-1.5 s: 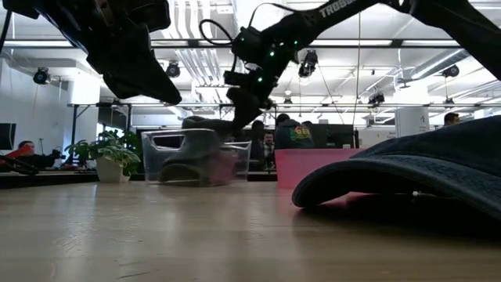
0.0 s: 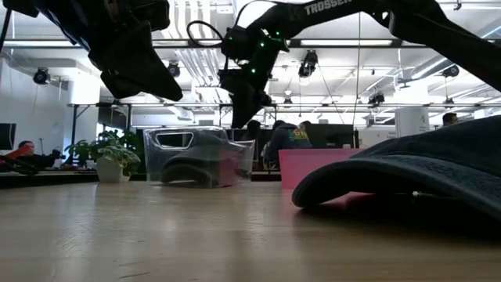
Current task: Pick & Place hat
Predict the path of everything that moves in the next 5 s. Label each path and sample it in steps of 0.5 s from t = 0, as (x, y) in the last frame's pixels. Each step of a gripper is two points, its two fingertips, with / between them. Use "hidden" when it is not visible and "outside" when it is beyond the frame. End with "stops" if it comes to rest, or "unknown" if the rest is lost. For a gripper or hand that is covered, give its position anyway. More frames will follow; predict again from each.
robot's left gripper: (178, 96)/(178, 93) (162, 117)/(162, 115) (157, 122)/(154, 122) (180, 108)/(176, 109) (167, 134)/(160, 138) (175, 156)/(168, 157) (196, 79)/(194, 77) (172, 127)/(171, 128) (184, 124)/(183, 125) (199, 92)/(201, 88) (185, 144)/(188, 141)
robot's right gripper: (234, 128)/(239, 129) (255, 108)/(258, 111) (287, 89)/(289, 95) (309, 98)/(309, 106) (309, 97)/(310, 106) (312, 92)/(312, 102) (297, 86)/(298, 96) (261, 74)/(266, 85) (242, 71)/(250, 85) (231, 112)/(236, 119) (240, 136)/(244, 142)

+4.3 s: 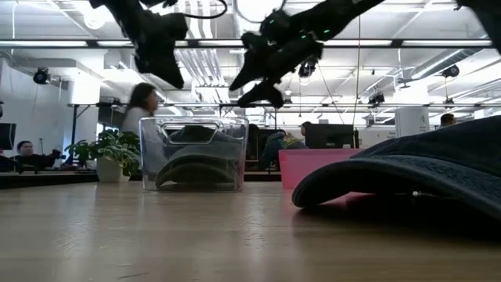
clear plastic bin: (194, 154) (192, 154) (189, 154) (164, 155) (156, 155) (153, 155) (159, 155) (173, 155) stops
olive gray baseball cap: (199, 154) (196, 153) (193, 153) (173, 152) (167, 152) (164, 152) (169, 154) (182, 158) (183, 154) (191, 146) (198, 139)
dark gray baseball cap: (197, 168) (195, 168) (193, 168) (174, 168) (170, 168) (167, 168) (173, 168) (188, 168) (189, 167) (193, 164) (197, 162)
robot's left gripper: (182, 88)/(183, 85) (198, 138)/(201, 134) (169, 142)/(172, 141) (161, 142)/(163, 144) (154, 148)/(157, 148) (148, 146)/(151, 145) (128, 157)/(131, 156) (142, 161)/(145, 159) (143, 161)/(145, 159) (150, 158)/(152, 157) (156, 156)/(159, 155)
robot's right gripper: (229, 93)/(236, 105) (237, 123)/(242, 128) (242, 137)/(244, 145) (251, 102)/(248, 120) (227, 94)/(229, 109) (222, 109)/(227, 120) (210, 125)/(214, 131) (215, 147)/(217, 150) (220, 120)/(220, 120) (219, 89)/(221, 94) (233, 87)/(242, 105)

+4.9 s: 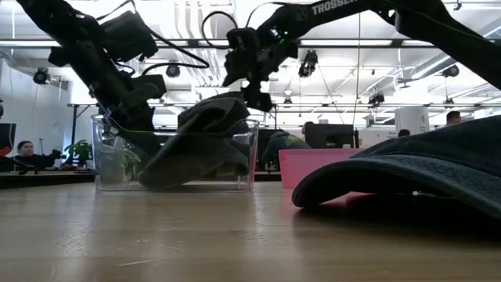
clear plastic bin: (175, 155) (175, 155) (175, 155) (175, 155) (175, 155) (175, 155) (175, 155) (181, 155) (202, 155) (222, 154) (224, 154)
olive gray baseball cap: (198, 139) (198, 139) (198, 139) (198, 136) (197, 133) (197, 131) (197, 131) (198, 131) (199, 131) (203, 132) (207, 132)
dark gray baseball cap: (197, 162) (197, 162) (197, 162) (197, 162) (197, 162) (197, 162) (197, 162) (203, 162) (219, 162) (234, 162) (236, 162)
robot's left gripper: (156, 155)/(159, 154) (157, 156)/(159, 155) (157, 156)/(159, 155) (157, 156)/(159, 155) (157, 156)/(159, 156) (160, 151)/(162, 150) (138, 121)/(138, 121) (88, 144)/(90, 145) (120, 162)/(123, 161) (141, 151)/(144, 149) (141, 151)/(144, 149)
robot's right gripper: (226, 84)/(232, 102) (250, 88)/(262, 111) (237, 103)/(249, 123) (220, 86)/(228, 104) (199, 72)/(199, 74) (217, 64)/(221, 79) (239, 78)/(245, 98) (213, 95)/(219, 109) (195, 114)/(202, 128) (231, 125)/(237, 137) (253, 61)/(256, 78)

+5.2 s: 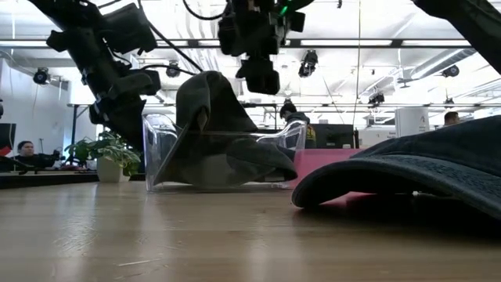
clear plastic bin: (224, 154) (224, 154) (229, 154) (235, 154) (239, 154) (243, 154) (247, 154) (251, 154) (257, 153) (262, 152) (262, 152)
olive gray baseball cap: (207, 132) (207, 132) (217, 136) (227, 140) (234, 142) (238, 139) (243, 137) (250, 141) (260, 143) (268, 140) (268, 140)
dark gray baseball cap: (236, 162) (236, 162) (242, 163) (247, 163) (251, 164) (254, 163) (257, 163) (262, 164) (269, 164) (276, 164) (276, 164)
pink plastic bin: (329, 168) (329, 168) (332, 168) (335, 168) (338, 168) (340, 168) (342, 168) (343, 168) (346, 168) stops
robot's right gripper: (234, 54)/(238, 73) (185, 38)/(193, 57) (182, 80)/(194, 93) (220, 140)/(231, 147) (267, 128)/(275, 135) (253, 54)/(260, 63) (267, 90)/(277, 100) (290, 146)/(297, 148) (314, 157)/(318, 158) (288, 73)/(290, 77) (245, 114)/(249, 117)

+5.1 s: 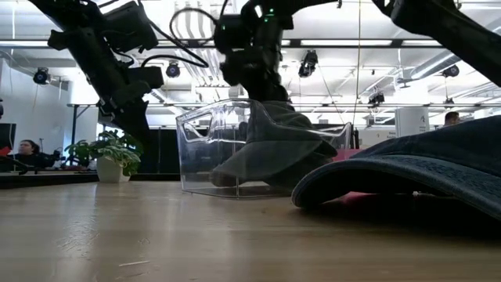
clear plastic bin: (262, 152) (260, 152) (229, 148) (230, 148) (232, 148) (221, 147) (217, 147) (217, 147) (221, 148) stops
olive gray baseball cap: (268, 140) (267, 144) (244, 140) (245, 141) (246, 141) (234, 141) stops
dark gray baseball cap: (276, 164) (272, 166) (245, 166) (246, 166) (247, 166) (237, 166) stops
robot's left gripper: (148, 145)/(150, 145) (148, 146)/(150, 146) (168, 122)/(169, 120) (200, 96)/(200, 91) (233, 137)/(233, 134) (220, 147)/(218, 146) stops
robot's right gripper: (257, 122)/(261, 124) (270, 149)/(273, 151) (225, 123)/(228, 127) (246, 85)/(248, 89) (272, 104)/(274, 108) (275, 133)/(278, 136) (263, 121)/(267, 129) (266, 123)/(271, 132) (254, 132)/(260, 141) (267, 134)/(267, 134) (284, 98)/(284, 98)

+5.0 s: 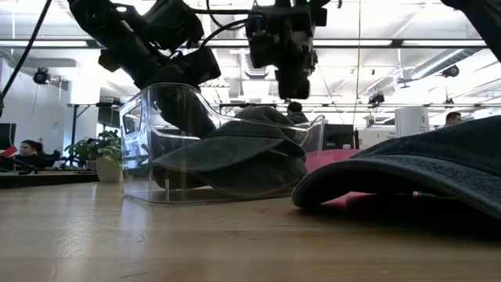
clear plastic bin: (223, 148) (223, 148) (223, 148) (229, 149) (240, 150) (242, 150) (241, 150) (237, 150) (228, 151) (224, 151) (224, 152)
olive gray baseball cap: (233, 141) (233, 141) (233, 141) (240, 141) (250, 142) (252, 143) (250, 144) (245, 147) (235, 151) (230, 152) (230, 153)
dark gray baseball cap: (236, 167) (236, 167) (236, 167) (242, 167) (253, 166) (254, 166) (253, 166) (249, 167) (239, 168) (233, 168) (233, 168)
robot's left gripper: (219, 149)/(217, 148) (219, 149)/(217, 148) (219, 149)/(218, 148) (220, 149)/(219, 149) (234, 126)/(234, 127) (239, 108)/(239, 107) (234, 117)/(233, 117) (198, 150)/(195, 151) (195, 151)/(193, 151) (213, 138)/(213, 137) (219, 122)/(218, 121)
robot's right gripper: (284, 98)/(284, 98) (265, 103)/(266, 110) (261, 114)/(265, 128) (274, 123)/(274, 125) (287, 124)/(290, 129) (282, 103)/(286, 113) (300, 79)/(303, 92) (272, 123)/(279, 134) (269, 147)/(275, 152) (263, 147)/(266, 151) (287, 102)/(289, 108)

